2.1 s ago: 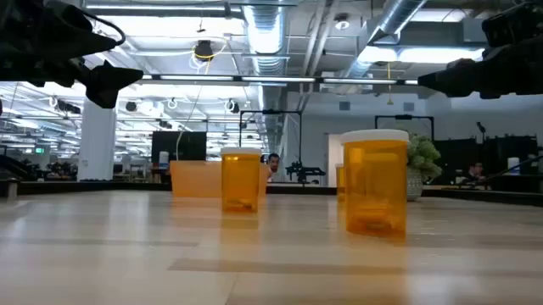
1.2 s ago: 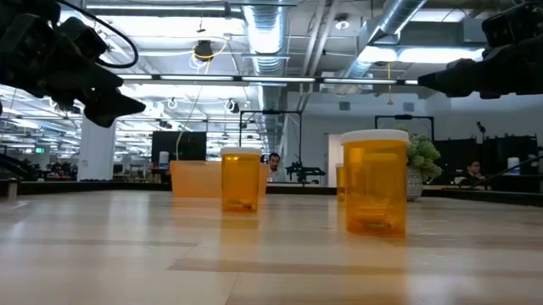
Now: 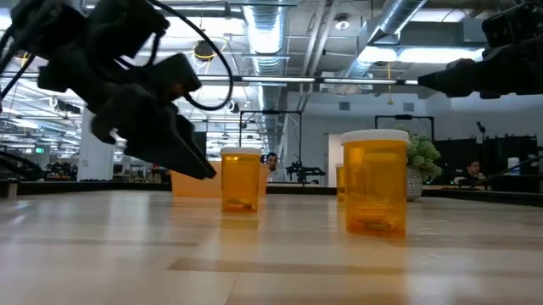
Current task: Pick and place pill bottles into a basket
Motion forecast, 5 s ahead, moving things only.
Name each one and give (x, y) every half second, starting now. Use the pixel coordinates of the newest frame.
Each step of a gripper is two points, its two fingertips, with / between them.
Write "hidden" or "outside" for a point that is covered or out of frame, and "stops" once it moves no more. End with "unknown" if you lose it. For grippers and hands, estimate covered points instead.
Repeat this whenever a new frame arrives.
amber pill bottle with white cap: (241, 180) (241, 180) (245, 174) (255, 141) (236, 112) (222, 128) (207, 145) (200, 158) (202, 167) (204, 172) hidden
robot's left gripper: (215, 177)/(207, 179) (249, 173)/(245, 172) (251, 173)/(250, 172) (261, 125)/(269, 125) (232, 109)/(242, 112) (204, 140)/(215, 141) (197, 150)/(208, 149) (201, 165)/(211, 166) (208, 166)/(218, 167) (209, 164)/(221, 166) (216, 103)/(223, 99)

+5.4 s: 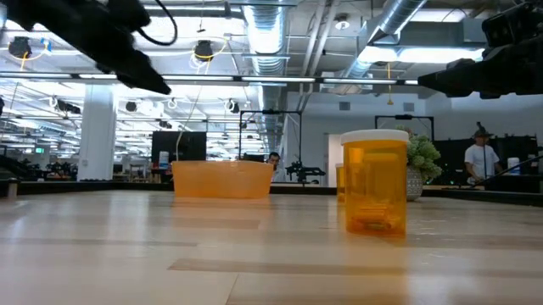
amber pill bottle with white cap: hidden hidden hidden hidden hidden hidden (3, 170) (73, 152) (148, 119) (222, 86) (213, 118)
robot's left gripper: (169, 92)/(160, 82) (90, 107)/(50, 90) outside outside outside outside (63, 170)/outside (152, 160)/(124, 154) (239, 95)/(247, 94) (232, 75)/(244, 78) (223, 113)/(234, 116)

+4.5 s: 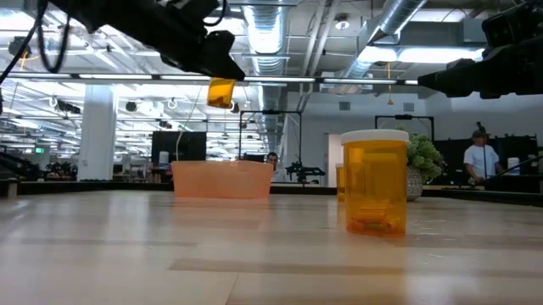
amber pill bottle with white cap: (222, 86) (213, 118) (196, 143) (189, 154) hidden hidden hidden hidden hidden hidden hidden
robot's left gripper: (232, 75)/(244, 78) (223, 113)/(234, 116) (203, 137)/(214, 139) (194, 142)/(206, 142) (196, 139)/(209, 139) (226, 131)/(230, 125) (236, 103)/(225, 90) (294, 163)/(284, 153) (311, 170)/(301, 149) (323, 149)/(318, 130) (329, 134)/(330, 112)

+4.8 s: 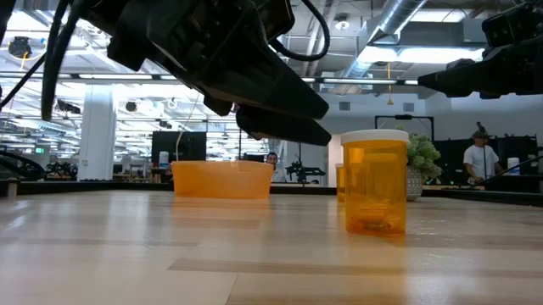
amber pill bottle with white cap: (375, 182) (382, 182) (387, 178) (388, 166) (389, 155) (346, 134) (275, 109) (238, 115) (224, 144) (218, 162) (216, 170)
robot's left gripper: (328, 139)/(325, 114) (332, 163)/(335, 149) (379, 174)/(398, 165) (423, 193)/(451, 189) (421, 192)/(436, 192) (369, 119)/(379, 119) (284, 100)/(290, 100) (237, 119)/(245, 119) (228, 147)/(236, 147) (223, 161)/(232, 161) (221, 167)/(229, 167)
robot's right gripper: (434, 80)/(417, 82) (434, 80)/(417, 82) (435, 85)/(418, 86) (437, 91)/(418, 91) stops

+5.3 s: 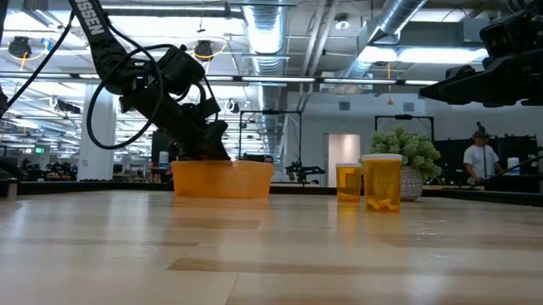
amber pill bottle with white cap: (382, 182) (382, 182) (382, 182) (382, 182) (382, 182) (382, 182) (382, 182) (382, 182) (382, 181) (378, 169) (350, 123)
robot's left gripper: (221, 167)/(230, 167) (231, 159)/(242, 156) (252, 107)/(261, 100) (280, 93)/(281, 82) (344, 133)/(349, 123) (340, 156)/(349, 149) (339, 160)/(352, 152) (374, 178)/(394, 175) (378, 187)/(399, 188) (387, 172)/(401, 170) (352, 117)/(363, 117)

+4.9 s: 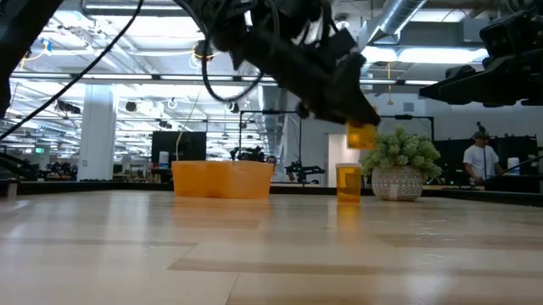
amber pill bottle with white cap: (361, 125) (303, 115) (255, 126) (235, 145) (230, 152) (230, 156) (228, 158) hidden hidden hidden hidden
robot's left gripper: (365, 125)/(377, 123) (306, 114)/(315, 115) (256, 127)/(266, 127) (232, 144)/(244, 144) (229, 148)/(241, 148) (230, 152)/(241, 152) (228, 155)/(242, 154) (244, 147)/(257, 142) (293, 108)/(294, 101) (310, 148)/(321, 142) (334, 170)/(352, 170)

